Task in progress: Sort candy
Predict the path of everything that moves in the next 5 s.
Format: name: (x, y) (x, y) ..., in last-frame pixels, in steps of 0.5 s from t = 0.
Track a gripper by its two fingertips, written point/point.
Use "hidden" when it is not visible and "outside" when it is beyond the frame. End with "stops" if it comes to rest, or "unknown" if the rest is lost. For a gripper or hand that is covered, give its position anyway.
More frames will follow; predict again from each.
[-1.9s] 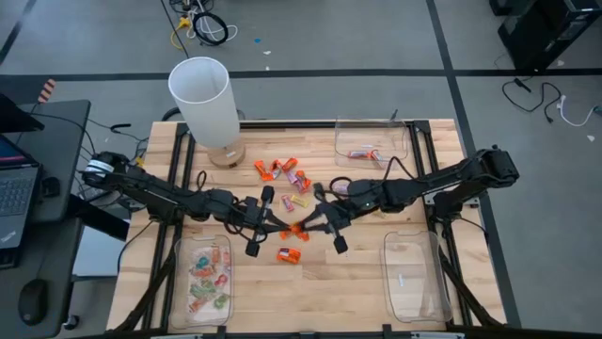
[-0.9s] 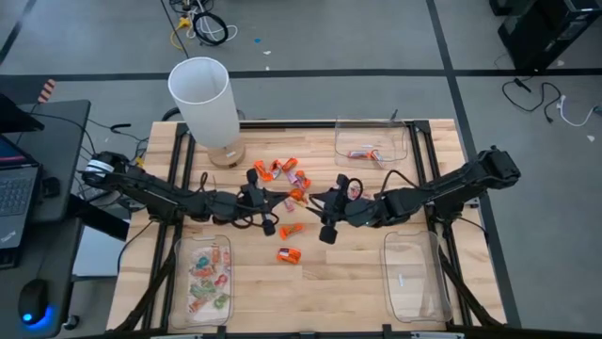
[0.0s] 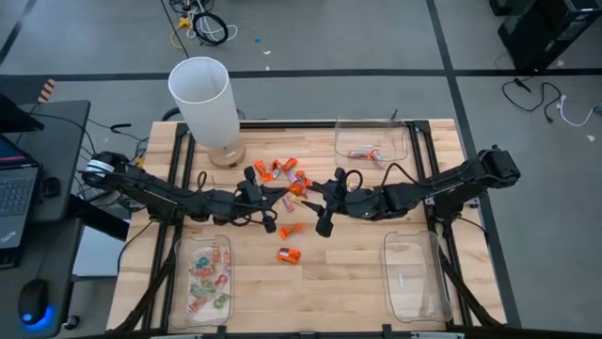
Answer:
wide orange wrapped candy: (297, 189) (298, 190) (298, 190) (303, 187) (310, 180) (340, 160) (372, 141) (381, 138) (384, 140) stops
robot's right gripper: (302, 201)/(307, 189) (301, 197)/(305, 186) (302, 193)/(302, 191) (304, 195)/(304, 194) (310, 189)/(310, 189) (345, 161)/(345, 161) (379, 143)/(379, 143) (384, 140)/(384, 140) stops

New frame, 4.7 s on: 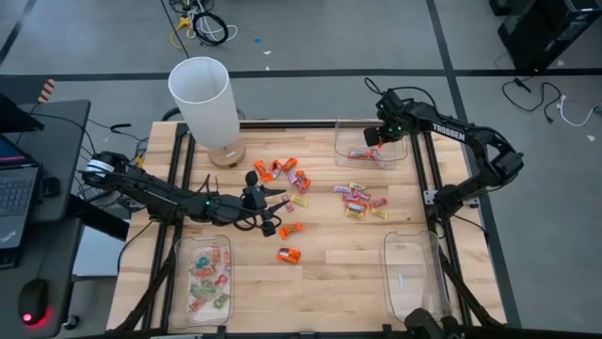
robot's left gripper: (286, 191)/(289, 200) (286, 191)/(289, 200) (286, 191)/(289, 200) (289, 198)/(291, 207) (290, 205)/(291, 215) (286, 211)/(286, 222) (275, 206)/(276, 216) (266, 200)/(267, 211) (254, 199)/(255, 210) stops
robot's right gripper: (382, 139)/(383, 139) (387, 143)/(391, 142) (385, 138)/(388, 137) (369, 138)/(373, 136) (348, 145)/(351, 143) (325, 159)/(327, 156) (313, 166)/(315, 163) (299, 169)/(302, 166) (305, 174)/(308, 170) (306, 181)/(310, 176) (308, 185)/(310, 182)

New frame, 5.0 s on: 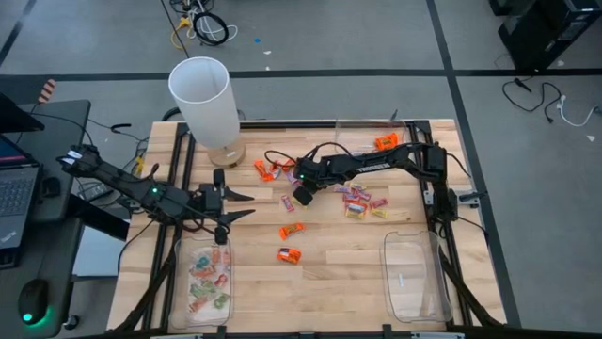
orange and silver wrapped candy: hidden hidden hidden (294, 198) (293, 197) (293, 198) hidden (315, 217) hidden hidden hidden
robot's left gripper: (254, 199)/(255, 210) (261, 204)/(262, 214) (272, 201)/(275, 211) (282, 198)/(284, 207) (284, 197)/(287, 206) (285, 197)/(286, 202) (282, 192)/(282, 192) (281, 192)/(281, 192) (284, 216)/(284, 216) (280, 230)/(280, 230) (283, 222)/(283, 222)
robot's right gripper: (308, 185)/(310, 182) (308, 192)/(308, 192) (305, 189)/(305, 189) (302, 197)/(302, 197) (301, 197)/(301, 197) (301, 199)/(301, 199) (302, 198)/(302, 198) (303, 207)/(304, 205) (318, 215)/(318, 215) (306, 233)/(306, 233) (324, 223)/(324, 223)

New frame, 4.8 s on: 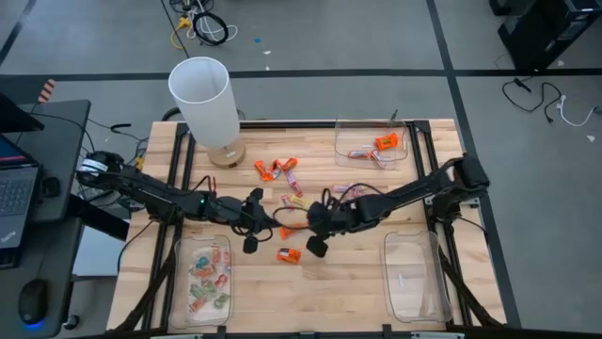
robot's left gripper: (280, 225)/(280, 225) (296, 222)/(296, 222) (306, 215)/(306, 215) (311, 213)/(311, 213) (313, 216)/(313, 216) (309, 218)/(309, 218) (313, 226)/(313, 226) (311, 230)/(311, 230) stops
robot's right gripper: (310, 228)/(310, 228) (324, 224)/(324, 224) (323, 220)/(323, 220) (322, 220)/(322, 220) (318, 221)/(318, 221) (317, 228)/(317, 228) (322, 230)/(322, 230) (325, 230)/(325, 230) (325, 229)/(325, 228) (324, 230)/(328, 217) (322, 231)/(328, 217)

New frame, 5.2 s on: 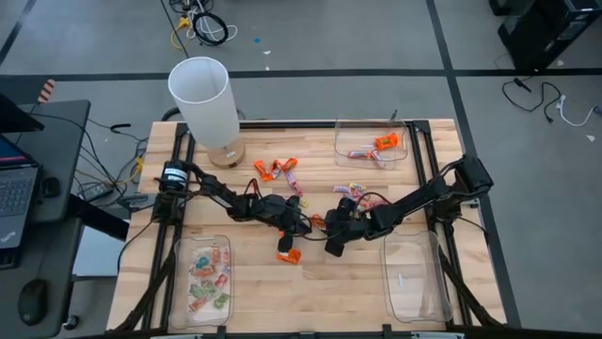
orange and silver wrapped candy: (320, 223) (320, 222) (319, 222) (320, 221) (335, 196) (349, 169) (362, 141) (367, 136) (369, 142) hidden hidden
robot's left gripper: (311, 232)/(311, 232) (313, 231)/(313, 231) (316, 238)/(316, 238) (312, 244)/(312, 244) (300, 245)/(300, 245) (293, 236)/(293, 236) (285, 217)/(285, 217) (261, 221)/(261, 221) (242, 207)/(242, 207) (241, 210)/(241, 210) (244, 215)/(244, 215)
robot's right gripper: (323, 230)/(327, 218) (324, 229)/(326, 222) (325, 226)/(325, 224) (325, 225)/(325, 225) (341, 201)/(341, 201) (360, 158)/(360, 158) (365, 146)/(365, 146) (369, 141)/(369, 141) (369, 146)/(370, 145) (365, 144)/(368, 142) (336, 154)/(338, 151)

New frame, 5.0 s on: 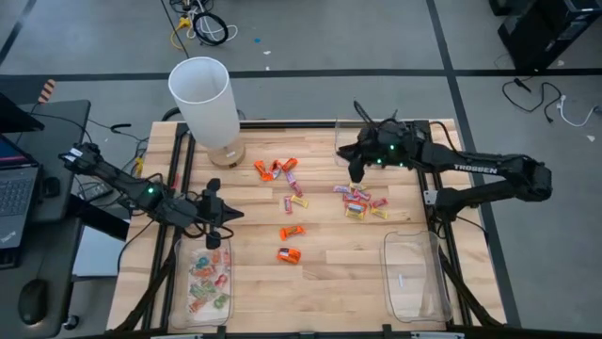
robot's right gripper: (336, 154)/(338, 151) (319, 187)/(320, 182) (303, 211)/(303, 205) (295, 225)/(296, 217) (298, 235)/(299, 225) (299, 237)/(299, 227) (300, 235)/(300, 225) (300, 234)/(300, 226) stops

